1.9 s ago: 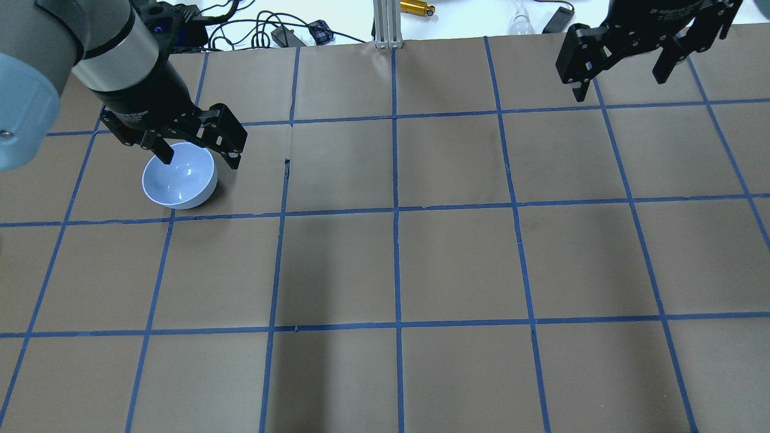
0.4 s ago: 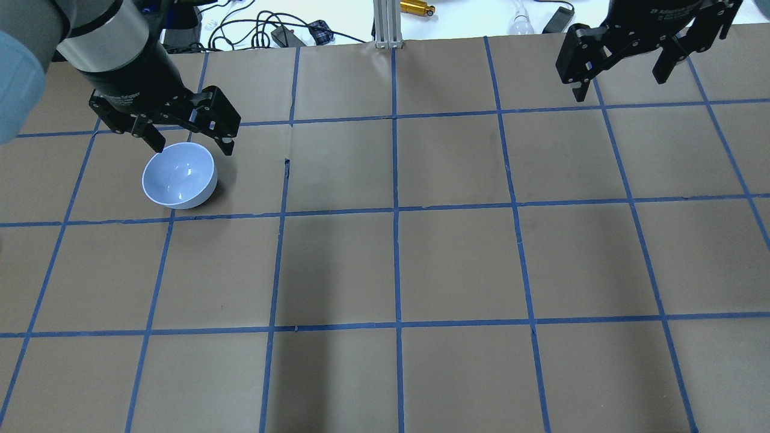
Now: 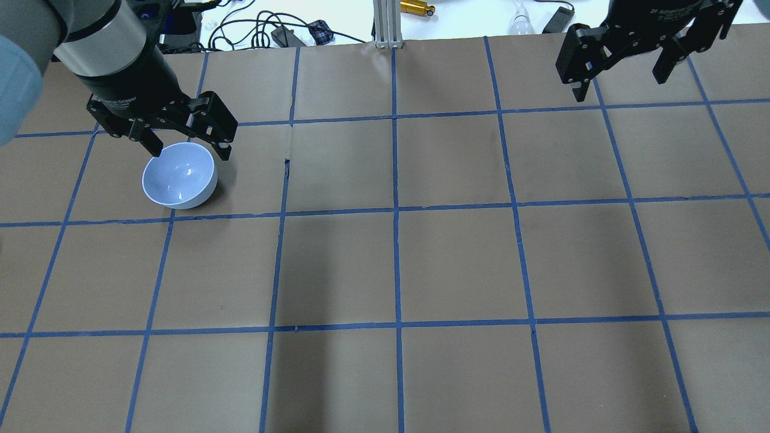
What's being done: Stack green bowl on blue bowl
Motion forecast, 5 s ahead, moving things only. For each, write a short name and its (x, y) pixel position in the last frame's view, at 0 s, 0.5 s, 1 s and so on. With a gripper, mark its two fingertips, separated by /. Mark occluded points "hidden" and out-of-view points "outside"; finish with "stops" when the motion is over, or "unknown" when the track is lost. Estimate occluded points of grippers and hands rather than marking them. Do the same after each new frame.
left gripper: (156, 154)/(225, 158) (112, 157)/(176, 166) (61, 171)/(119, 184) outside outside outside outside outside outside outside outside

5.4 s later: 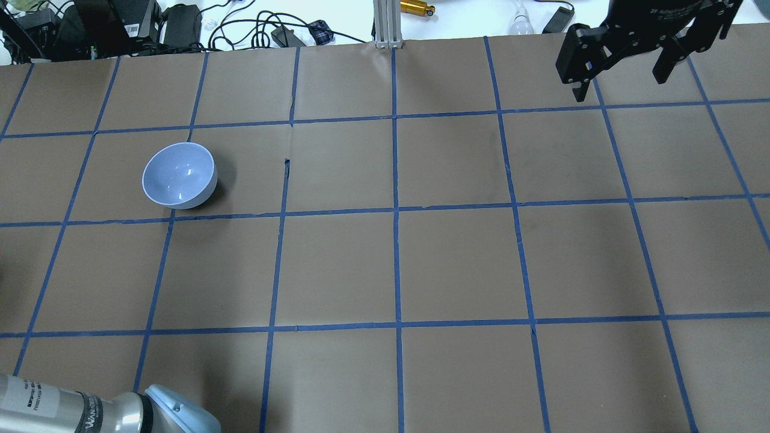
green bowl: hidden hidden hidden hidden hidden hidden hidden (95, 143) (142, 143) (158, 157) (174, 171)
left gripper: outside outside outside outside outside outside outside (83, 183)/(75, 171) (133, 181)/(126, 168) (144, 190)/(143, 176) (156, 199)/(159, 184)

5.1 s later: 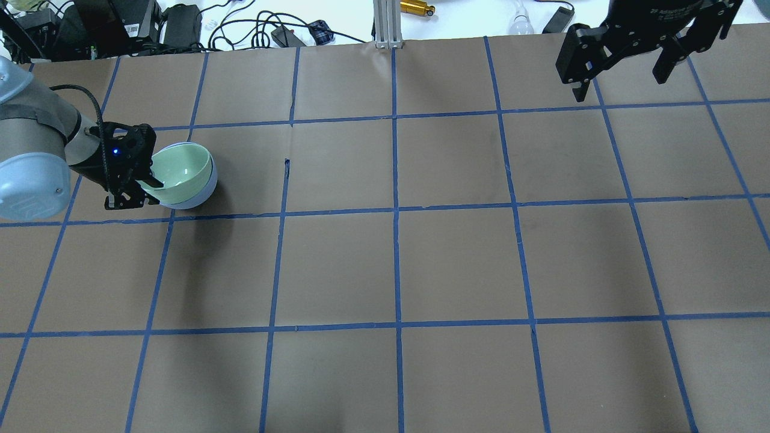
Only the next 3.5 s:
left gripper: (158, 201)/(162, 185) (160, 192)/(171, 181) (162, 182)/(180, 177) (167, 174)/(194, 173) (176, 166)/(216, 170) (185, 158)/(237, 167) (187, 156)/(248, 166) (180, 161)/(246, 165)

